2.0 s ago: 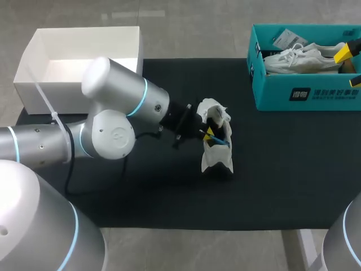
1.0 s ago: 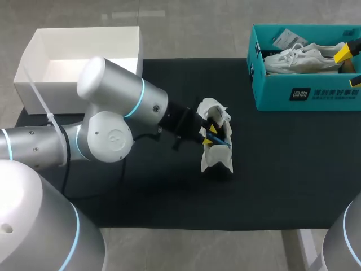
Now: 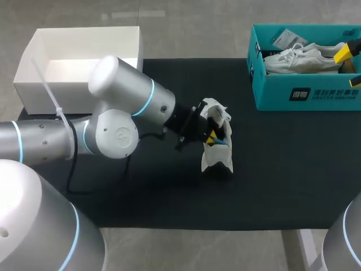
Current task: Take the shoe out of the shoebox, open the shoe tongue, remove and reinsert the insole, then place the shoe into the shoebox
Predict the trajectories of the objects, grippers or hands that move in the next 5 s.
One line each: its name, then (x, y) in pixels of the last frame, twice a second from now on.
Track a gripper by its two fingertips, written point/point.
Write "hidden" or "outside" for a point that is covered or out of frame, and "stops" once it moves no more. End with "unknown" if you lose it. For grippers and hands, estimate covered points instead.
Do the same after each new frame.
robot's left gripper: (215, 140)/(214, 140) (217, 142)/(217, 142) (218, 134)/(212, 144) (217, 145)/(217, 145) (220, 131)/(212, 142) (214, 129)/(209, 133) (212, 136)/(212, 136) (215, 143)/(215, 143) (218, 151)/(218, 151) (211, 141)/(211, 141) (212, 150)/(212, 150)

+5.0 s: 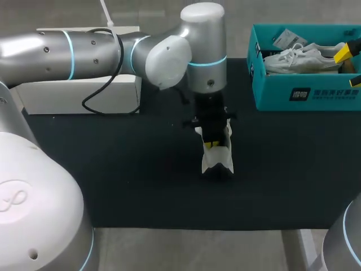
robot's left gripper: (212, 150)/(212, 150) (219, 150)/(219, 150) (211, 150)/(211, 150) (218, 159)/(218, 159) (220, 150)/(220, 150) (217, 157)/(217, 157) (215, 145)/(215, 145) (218, 147)/(218, 147) (217, 134)/(216, 134) (227, 132)/(206, 134) (232, 128)/(205, 131)

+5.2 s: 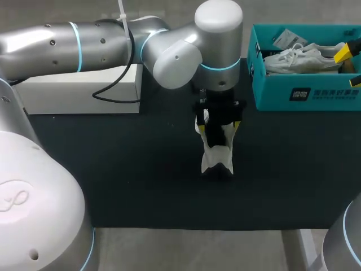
robot's left gripper: (233, 126)/(206, 129) (232, 110)/(205, 115) (223, 107)/(215, 109) (218, 124)/(218, 124) (225, 120)/(225, 120) (221, 124)/(221, 124) (222, 129)/(222, 132) (223, 137)/(223, 156) (221, 148)/(221, 172) (218, 158)/(219, 180) (218, 167)/(219, 174)

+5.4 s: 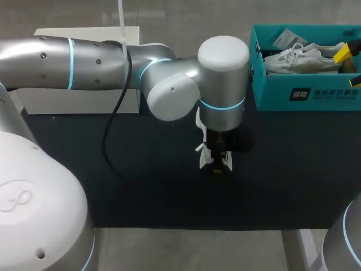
white sneaker with black logo: (215, 136) (213, 112) (204, 83) (202, 68) (198, 64) (177, 46) (127, 29) (92, 23) (63, 22) (48, 20) (51, 19)
robot's left gripper: (219, 165)/(218, 171) (215, 143)/(214, 149) (204, 109)/(202, 115) (201, 101)/(200, 107) (201, 101)/(200, 107) (170, 80)/(168, 85) (120, 59)/(118, 63) (71, 46)/(68, 50) (36, 48)/(34, 52) (31, 45)/(29, 48) (33, 44)/(31, 47)

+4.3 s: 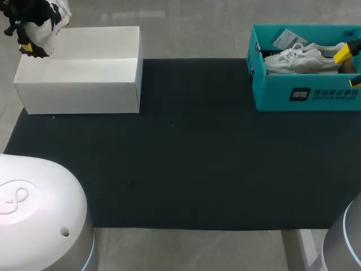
white sneaker with black logo: (46, 21) (50, 20) (53, 19) (60, 28) (65, 33) (68, 41) (71, 49) (75, 59) (80, 74) (84, 84) (85, 87)
robot's left gripper: (32, 47)/(30, 50) (33, 45)/(31, 48) (34, 43)/(31, 46) (26, 49)/(21, 50) (22, 44)/(16, 44) (21, 41)/(16, 41) (27, 47)/(22, 46) (34, 63)/(30, 63) (40, 79)/(35, 78) (42, 89)/(38, 88) (46, 94)/(38, 92)

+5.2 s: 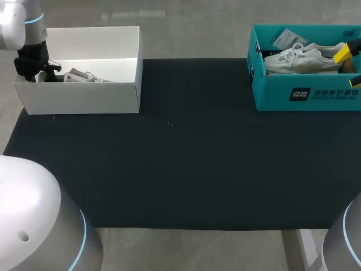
robot's left gripper: (51, 90)/(36, 87) (57, 72)/(33, 70) (52, 47)/(25, 49) (45, 37)/(15, 38) (41, 34)/(11, 39) stops
robot's right gripper: (335, 63)/(349, 84) (335, 63)/(349, 84) (336, 65)/(352, 86) (357, 42)/outside outside (357, 19)/outside (355, 26)/outside (347, 34)/outside (333, 43)/(359, 43) (334, 48)/(358, 48) (331, 54)/(354, 54)

